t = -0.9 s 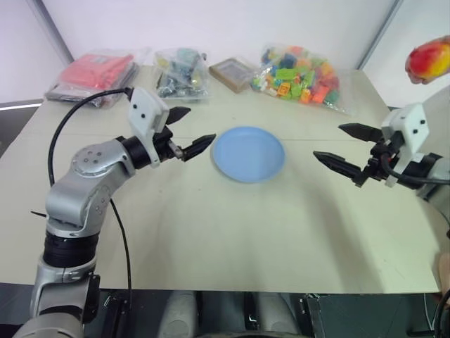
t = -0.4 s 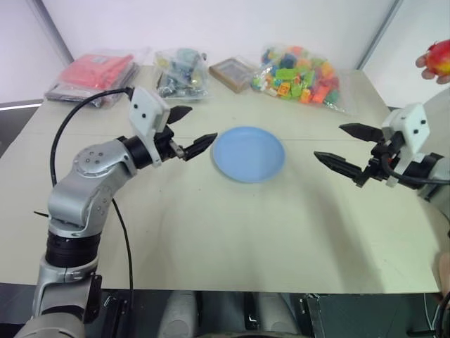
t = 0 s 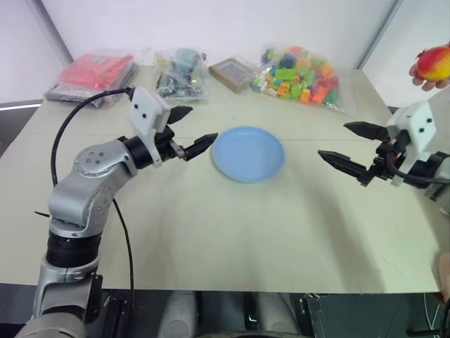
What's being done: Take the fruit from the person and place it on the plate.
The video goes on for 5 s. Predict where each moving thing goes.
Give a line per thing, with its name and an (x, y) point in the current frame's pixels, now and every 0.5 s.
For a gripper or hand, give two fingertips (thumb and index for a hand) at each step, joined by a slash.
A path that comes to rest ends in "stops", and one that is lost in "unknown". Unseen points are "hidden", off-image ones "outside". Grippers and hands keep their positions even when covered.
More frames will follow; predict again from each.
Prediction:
red and yellow pomegranate: (436, 64) (431, 66) (290, 49) (282, 44) (260, 41) (250, 39) (249, 35) (247, 27) (246, 27) (245, 25) (248, 42)
left gripper: (193, 108)/(219, 133) (195, 108)/(220, 134) (198, 108)/(223, 134) (199, 77)/(231, 89) (220, 50)/(253, 75) (235, 15)/(270, 51) (232, 11)/(267, 46) (228, 15)/(261, 46) (227, 15)/(261, 45) (228, 15)/(259, 44) (233, 32)/(261, 58)
right gripper: (343, 125)/(317, 151) (345, 125)/(319, 151) (345, 125)/(319, 150) (345, 104)/(315, 128) (341, 107)/(311, 131) (338, 110)/(308, 135) (338, 111)/(309, 136) stops
person's hand: (449, 44)/(411, 71) (443, 45)/(409, 73) (298, 31)/(274, 42) (292, 27)/(262, 39) (269, 25)/(243, 32) (259, 23)/(235, 26) (259, 21)/(236, 22) (258, 12)/(235, 13) (257, 12)/(235, 13) (263, 11)/(251, 33) (330, 74)/(319, 86)

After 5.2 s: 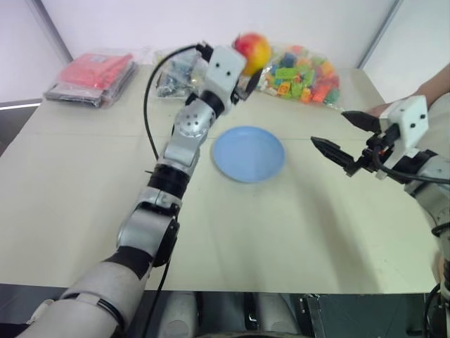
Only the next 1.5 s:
red and yellow pomegranate: (251, 54) (249, 134) (242, 155) (251, 146)
left gripper: (236, 44)/(263, 68) (240, 125)/(258, 144) (232, 145)/(249, 164) (231, 136)/(252, 157)
right gripper: (341, 113)/(310, 137) (341, 120)/(311, 144) (340, 125)/(310, 149) (340, 125)/(310, 149)
person's hand: (373, 116)/(360, 115) (373, 122)/(357, 117) (373, 127)/(354, 121) (372, 127)/(353, 120)

